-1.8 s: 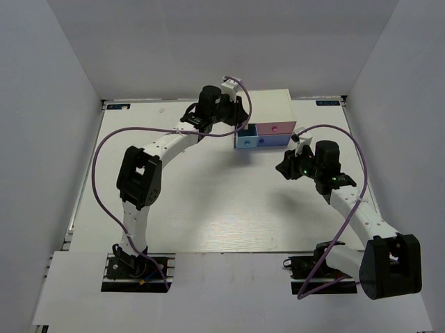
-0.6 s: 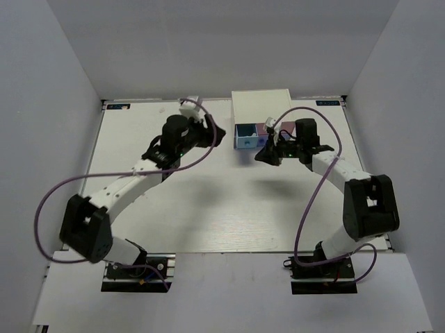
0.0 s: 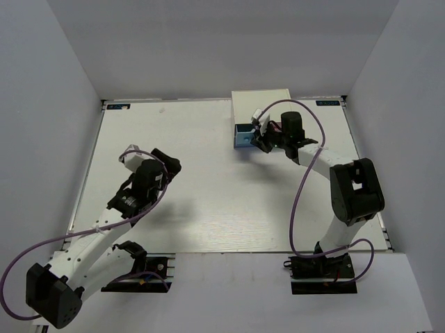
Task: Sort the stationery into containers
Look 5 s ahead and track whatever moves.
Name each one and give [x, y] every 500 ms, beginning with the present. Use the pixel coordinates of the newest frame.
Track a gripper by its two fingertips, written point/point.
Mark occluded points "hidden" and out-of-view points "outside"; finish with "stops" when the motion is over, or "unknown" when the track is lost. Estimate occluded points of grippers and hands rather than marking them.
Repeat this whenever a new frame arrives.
robot's left gripper: [162, 175]/[177, 160] [153, 192]/[167, 173] [146, 202]/[159, 182] [138, 205]/[152, 187] [148, 189]/[165, 174] [146, 194]/[163, 180] [148, 198]/[166, 184] stops
robot's right gripper: [251, 142]/[251, 141] [249, 134]/[250, 133] [247, 141]/[253, 135] [264, 157]/[264, 157] [261, 157]/[269, 159] [260, 149]/[266, 154] [261, 143]/[264, 147] [263, 143]/[265, 147] [263, 137]/[265, 141] [263, 137]/[265, 142] [259, 140]/[262, 144]

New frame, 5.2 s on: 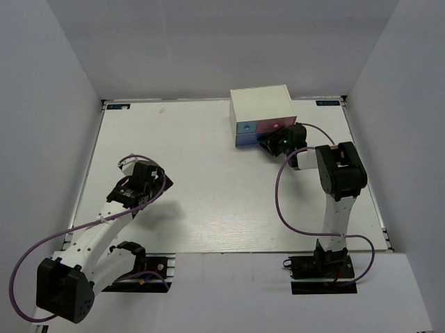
robot's right gripper: [259, 139]/[261, 143] [259, 138]/[261, 142] [261, 138]/[263, 140] [262, 144]/[264, 146] [261, 136]/[265, 141] [264, 134]/[268, 138] [264, 135]/[267, 138] [263, 133]/[266, 136] [263, 134]/[265, 135] [264, 140]/[266, 141] [265, 148]/[269, 152]

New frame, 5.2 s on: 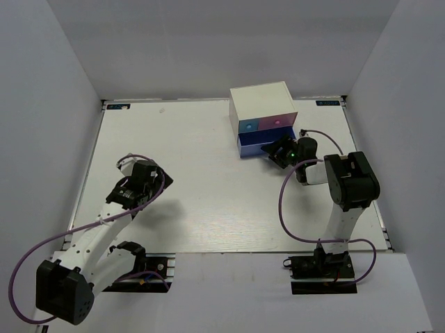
pink eraser: hidden hidden [132, 192] [133, 191] [148, 181] [194, 145] [225, 139] [254, 135] [253, 137] stops
robot's left gripper: [151, 194]/[168, 179] [144, 199]/[157, 183] [125, 204]/[139, 188] [124, 198]/[134, 186] [141, 182]/[146, 177] [191, 147]/[196, 146] [235, 125]/[239, 127] [249, 135]/[254, 140] [246, 134]/[251, 139] [250, 130]/[257, 137] [221, 143]/[235, 149]
robot's right gripper: [263, 147]/[270, 155] [272, 168]/[272, 168] [276, 175]/[278, 176] [278, 174]/[280, 175] [279, 171]/[282, 172] [282, 165]/[285, 165] [287, 163]/[291, 163] [292, 162]/[295, 162] [294, 162]/[298, 162] [291, 165]/[294, 164] [288, 145]/[288, 145]

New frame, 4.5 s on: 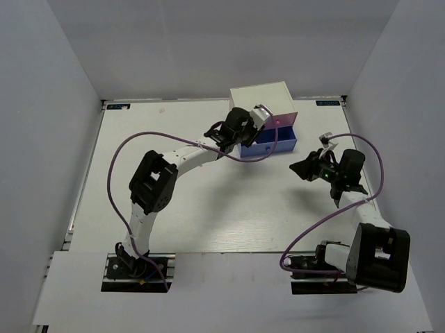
small light blue drawer: [248, 126] [248, 126] [248, 126] [248, 125] [247, 125] [247, 125] [246, 124] [246, 123] [245, 123] [243, 123] [239, 122]
wide dark blue drawer: [267, 142] [267, 142] [267, 142] [266, 141] [265, 138] [263, 136] [263, 135] [263, 134] [262, 134] [260, 134] [257, 135]
robot's left gripper: [251, 130]/[257, 136] [217, 147]/[232, 153] [191, 173]/[210, 173] [190, 175]/[209, 174] [189, 176]/[208, 175] [189, 178]/[208, 176] stops
robot's right gripper: [290, 165]/[293, 164] [287, 144]/[287, 144] [276, 152]/[276, 152] [271, 148]/[271, 148] [268, 143]/[269, 143] [265, 139]/[266, 137] [263, 146]/[264, 143] [291, 140]/[291, 140] [303, 110]/[303, 110] [291, 115]/[291, 115] [287, 121]/[287, 121]

